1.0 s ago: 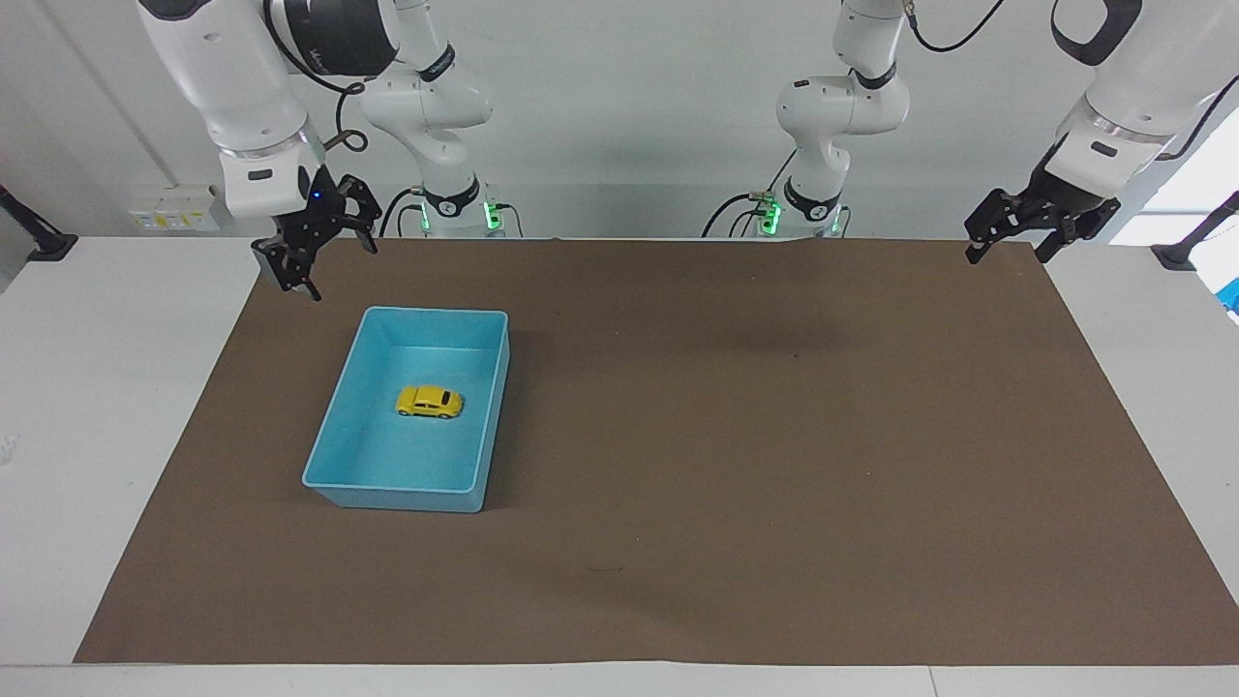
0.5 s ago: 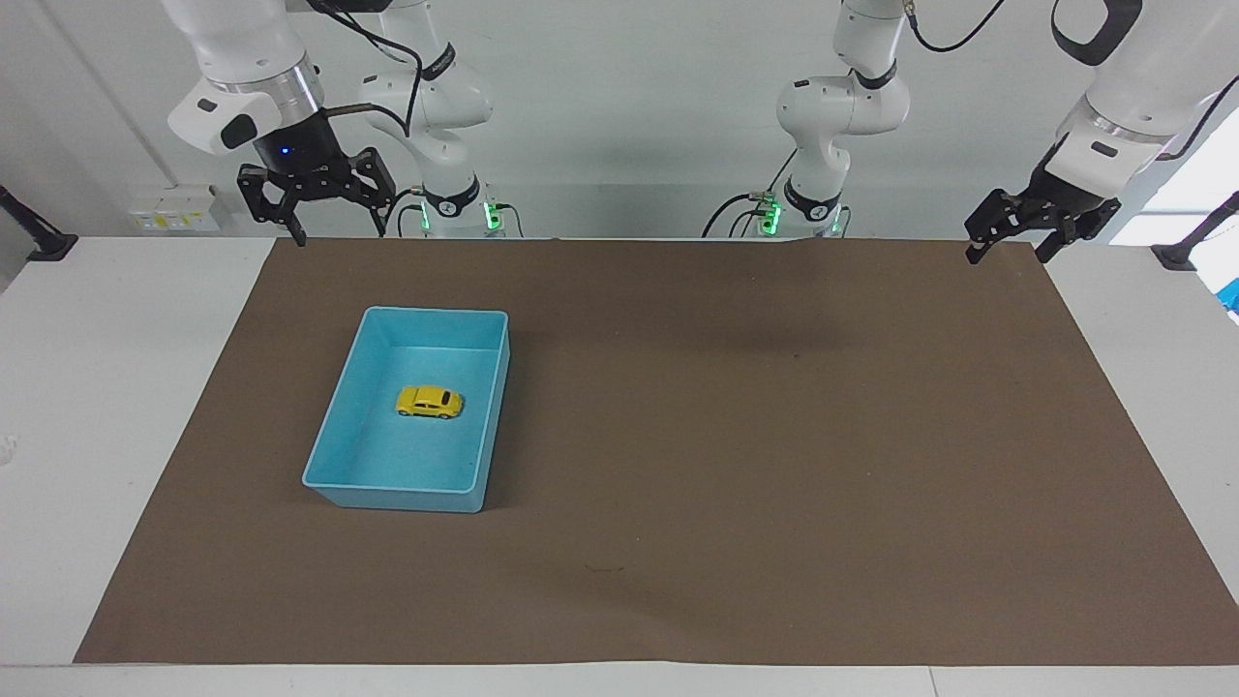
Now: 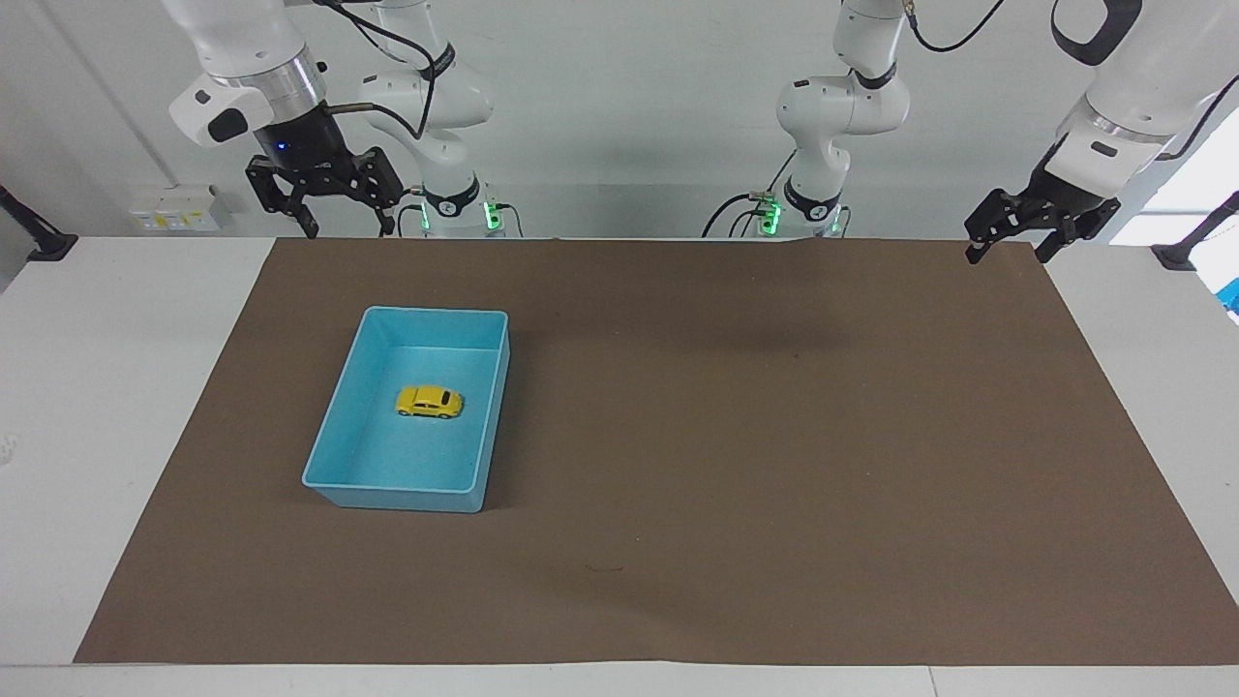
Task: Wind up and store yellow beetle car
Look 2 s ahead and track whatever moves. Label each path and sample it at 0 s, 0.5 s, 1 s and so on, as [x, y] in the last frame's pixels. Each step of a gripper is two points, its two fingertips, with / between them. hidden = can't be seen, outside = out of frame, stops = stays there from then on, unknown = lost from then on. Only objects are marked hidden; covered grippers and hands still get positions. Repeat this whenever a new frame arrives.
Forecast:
robot's right gripper: [315, 232]/[385, 230] [304, 231]/[374, 230] [299, 229]/[369, 229] [289, 227]/[358, 227] [286, 226]/[356, 227]

